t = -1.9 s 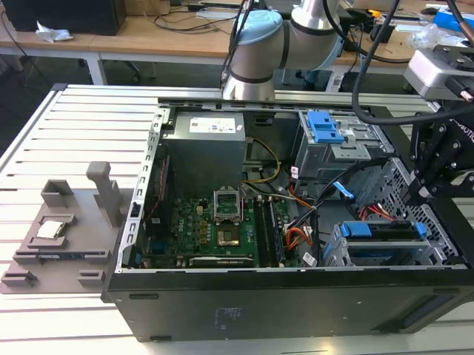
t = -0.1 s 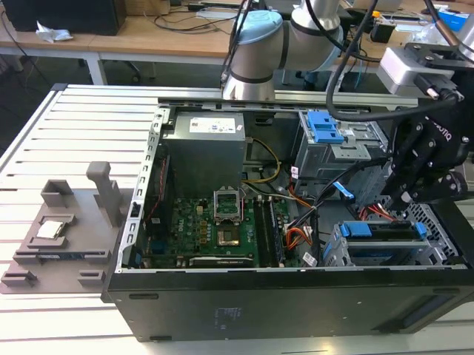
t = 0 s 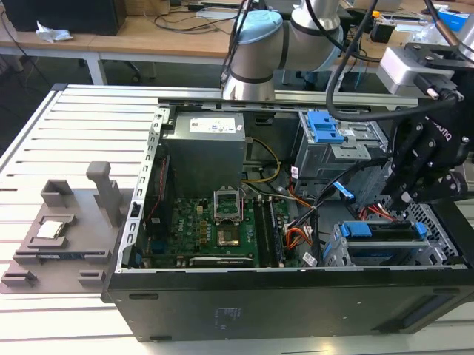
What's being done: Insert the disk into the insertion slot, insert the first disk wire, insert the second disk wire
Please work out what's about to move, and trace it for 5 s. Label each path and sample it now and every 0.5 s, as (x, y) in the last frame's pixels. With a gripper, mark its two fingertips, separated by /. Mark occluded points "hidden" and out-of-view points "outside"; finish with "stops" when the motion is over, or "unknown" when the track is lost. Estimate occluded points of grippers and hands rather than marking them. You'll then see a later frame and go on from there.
gripper: (389, 193)/(395, 206) (378, 193)/(385, 205) (370, 189)/(376, 202) (365, 186)/(371, 198) (363, 186)/(368, 198) (360, 188)/(366, 200) (355, 187)/(360, 199) (348, 187)/(353, 199) (345, 189)/(352, 201) (343, 191)/(350, 203) (342, 194)/(349, 206)

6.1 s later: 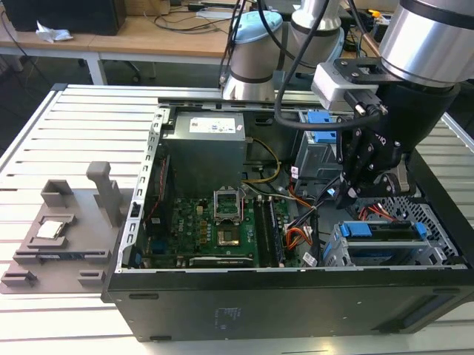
gripper: (345, 200)/(346, 201) (345, 200)/(346, 201) (341, 193)/(348, 205) (328, 189)/(334, 202) (329, 190)/(336, 202) (339, 191)/(345, 203) (338, 192)/(345, 204) (342, 198)/(342, 198) (342, 198)/(342, 198) (339, 192)/(345, 204) (335, 194)/(342, 206)

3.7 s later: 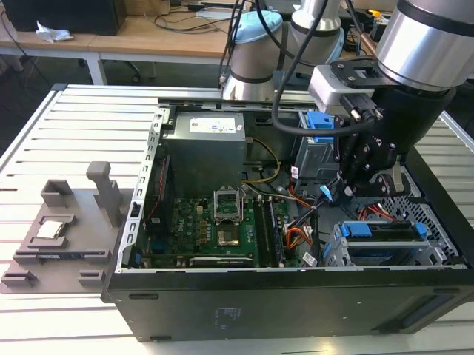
gripper: (342, 198)/(342, 198) (341, 196)/(343, 200) (336, 192)/(343, 204) (335, 194)/(342, 206) (338, 199)/(339, 200) (338, 200)/(338, 200) (335, 194)/(341, 206) (335, 190)/(342, 202) (328, 190)/(334, 202) (336, 190)/(343, 202) (335, 190)/(342, 202)

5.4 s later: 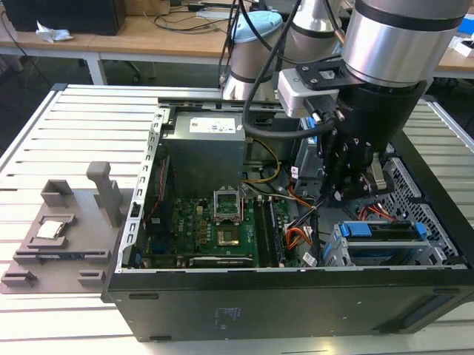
black disk wire with blue connector: hidden hidden hidden hidden hidden (335, 189) (347, 190) (353, 192) (355, 195) (358, 198) (361, 202)
gripper: (328, 192)/(335, 204) (330, 194)/(337, 206) (334, 196)/(340, 207) (334, 196)/(341, 207) (337, 201)/(337, 202) (340, 199)/(340, 199) (351, 200)/(351, 200) (361, 201)/(361, 201) (363, 203)/(363, 204) (366, 207)/(366, 207) (370, 213)/(370, 213)

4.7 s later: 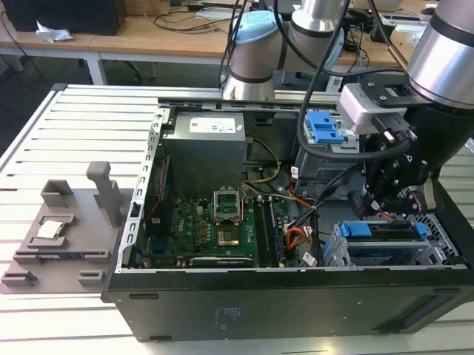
black disk wire with blue connector: (359, 200) (362, 203) (365, 208) (369, 212) (373, 212) (375, 212) (376, 211) (376, 209) (376, 208) (378, 211) (379, 213)
gripper: (368, 210)/(368, 210) (372, 215)/(372, 216) (377, 222)/(377, 222) (384, 228)/(384, 229) (391, 230)/(391, 230) (393, 231)/(394, 231) (393, 231)/(393, 231) (391, 228)/(391, 228) (392, 226)/(392, 227) (396, 231)/(397, 232) (399, 237)/(400, 237)

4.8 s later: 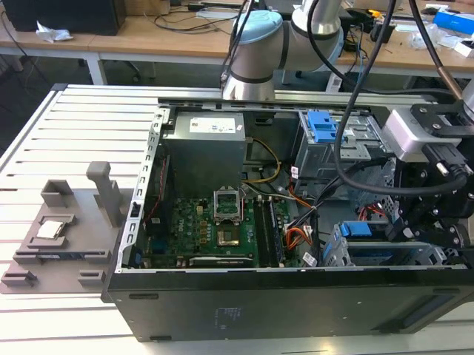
black disk wire with blue connector: (380, 213) (379, 213) (378, 212) (377, 211) (377, 210) (376, 210) (374, 208) (369, 205) (364, 201) (361, 199) (357, 196)
gripper: (399, 235)/(399, 235) (399, 236)/(399, 237) (395, 228)/(395, 228) (395, 227)/(395, 228) (397, 223)/(397, 224) (394, 218)/(399, 228) (389, 216)/(394, 226) (385, 211)/(390, 220) (380, 203)/(384, 212) (375, 199)/(380, 207) (371, 192)/(375, 201)

